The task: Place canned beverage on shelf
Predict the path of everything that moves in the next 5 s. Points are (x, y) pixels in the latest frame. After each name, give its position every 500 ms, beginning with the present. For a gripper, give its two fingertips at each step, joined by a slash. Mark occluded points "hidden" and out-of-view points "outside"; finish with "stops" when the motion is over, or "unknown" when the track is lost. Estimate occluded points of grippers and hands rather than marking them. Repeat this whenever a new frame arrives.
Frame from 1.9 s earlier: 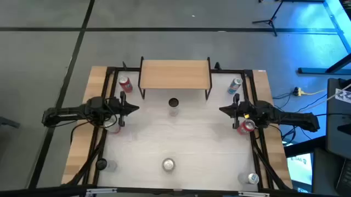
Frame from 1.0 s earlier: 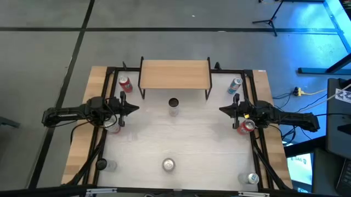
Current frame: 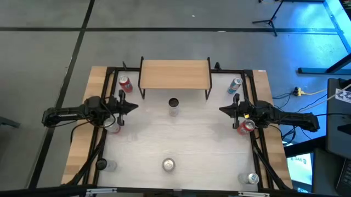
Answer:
robot's left gripper: (138, 106)/(138, 106) (135, 98)/(135, 99) (148, 93)/(148, 93) (172, 92)/(172, 92) (178, 85)/(180, 92) (181, 82)/(185, 94) (179, 84)/(182, 100) (176, 89)/(182, 102) (174, 91)/(180, 103) (172, 95)/(177, 107) (172, 97)/(177, 109)
robot's right gripper: (219, 109)/(219, 109) (220, 107)/(220, 107) (221, 104)/(221, 104) (221, 104)/(221, 104) (222, 101)/(222, 101) (220, 106)/(221, 102) (220, 109)/(221, 102) stops

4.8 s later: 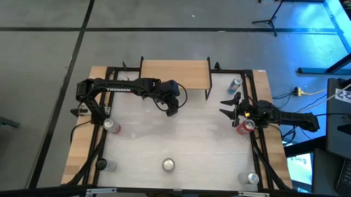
white can with black top: (173, 107) hidden hidden (174, 105) (161, 86) (151, 68) (148, 59) (147, 58) (147, 58) (147, 59) hidden
robot's left gripper: (172, 96)/(177, 109) (173, 98)/(178, 109) (174, 101)/(177, 108) (176, 98)/(178, 107) (162, 78)/(166, 87) (152, 59)/(155, 68) (148, 48)/(150, 56) (145, 52)/(148, 59) (148, 52)/(150, 59) (148, 52)/(151, 61) (148, 45)/(152, 56)

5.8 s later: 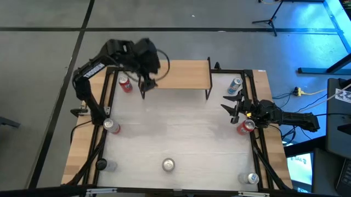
robot's left gripper: (155, 74)/(157, 86) (145, 100)/(148, 114) (130, 129)/(135, 142) (111, 146)/(118, 158) (102, 155)/(110, 166) (100, 157)/(108, 168) (100, 158)/(108, 168) (101, 159)/(109, 169) (106, 158)/(111, 166) (116, 148)/(120, 157) (128, 135)/(131, 144)

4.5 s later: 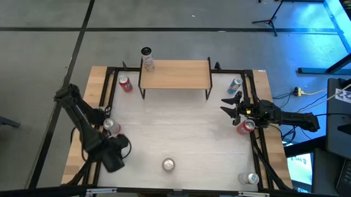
robot's left gripper: (116, 148)/(120, 157) (128, 135)/(131, 144) (136, 132)/(138, 141) (142, 130)/(144, 139) (145, 130)/(147, 139) (143, 130)/(144, 140) (142, 129)/(145, 141) (142, 128)/(142, 141) (142, 129)/(141, 141) (144, 131)/(144, 139) (145, 108)/(148, 117)

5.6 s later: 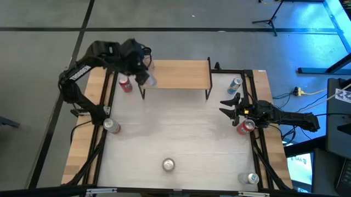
robot's left gripper: (139, 72)/(146, 77) (141, 67)/(148, 73) (143, 68)/(149, 74) (143, 67)/(149, 74) (141, 65)/(149, 74) (135, 65)/(142, 74) (134, 90)/(141, 102) (154, 119)/(157, 133) stops
robot's right gripper: (219, 108)/(220, 102) (219, 109)/(220, 103) (219, 109)/(220, 103) (219, 109)/(220, 103) (219, 109)/(220, 103) (219, 109)/(220, 103) (219, 109)/(220, 103) (223, 101)/(224, 96) (228, 85)/(233, 80) (231, 80)/(240, 74) (233, 80)/(243, 76)

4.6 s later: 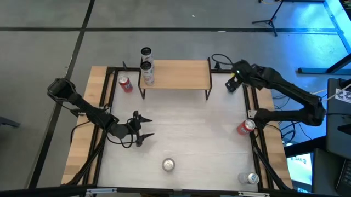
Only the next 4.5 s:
light blue can: (235, 85) (235, 85) (235, 85) (234, 86) (233, 86) (233, 86) (229, 94) (211, 108) (196, 115) (186, 115)
robot's right gripper: (231, 80)/(241, 74) (234, 81)/(243, 76) (233, 83)/(242, 78) (233, 84)/(242, 79) (231, 86)/(239, 81) (231, 87)/(237, 82) (229, 92)/(234, 86) (213, 109)/(216, 102) (195, 117)/(196, 109) (187, 118)/(188, 110)

